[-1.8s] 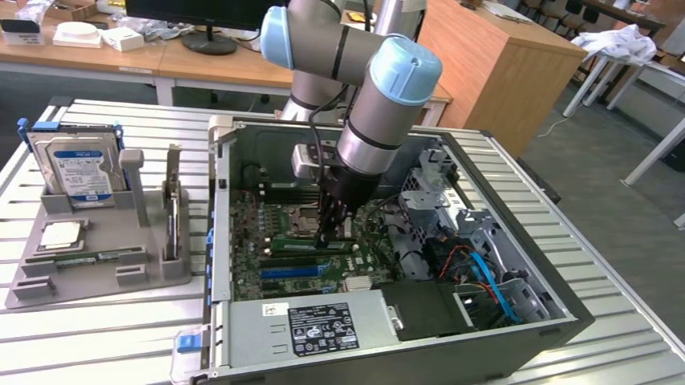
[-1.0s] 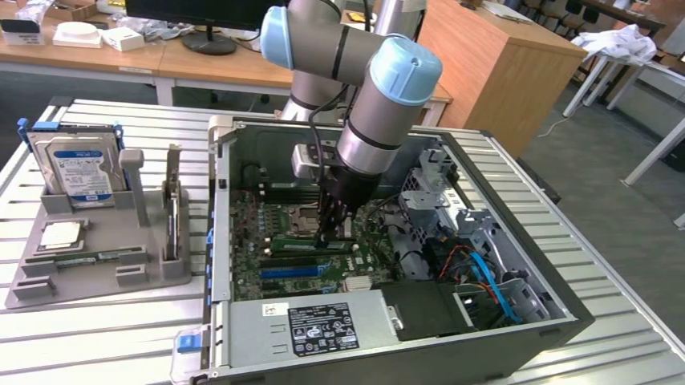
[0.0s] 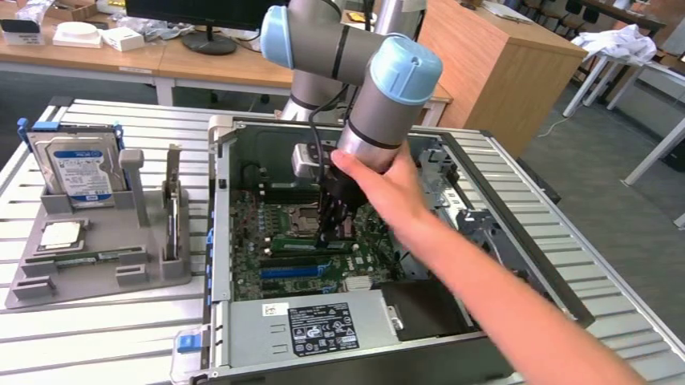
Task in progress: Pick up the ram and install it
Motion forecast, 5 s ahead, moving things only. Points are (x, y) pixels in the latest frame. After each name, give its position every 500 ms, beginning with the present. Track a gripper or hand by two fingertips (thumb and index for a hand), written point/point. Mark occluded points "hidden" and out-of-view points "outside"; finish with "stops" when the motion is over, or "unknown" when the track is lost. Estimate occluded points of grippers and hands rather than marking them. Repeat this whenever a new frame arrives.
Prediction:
green RAM stick: (311, 245) (312, 238) (313, 230) (316, 218) (324, 188) (326, 179) stops
human hand on the right: (333, 155)/(383, 137) (341, 128)/(393, 110) (349, 100)/(402, 83) (359, 64)/(414, 50) (378, 7)/(429, 5) (392, 1)/(435, 3) (480, 159)/(485, 125) (565, 319)/(534, 247) outside outside outside
gripper: (320, 244)/(320, 245) (320, 244)/(320, 245) (321, 241)/(321, 242) (328, 219)/(328, 219) (338, 183)/(338, 183) (340, 175)/(340, 176) stops

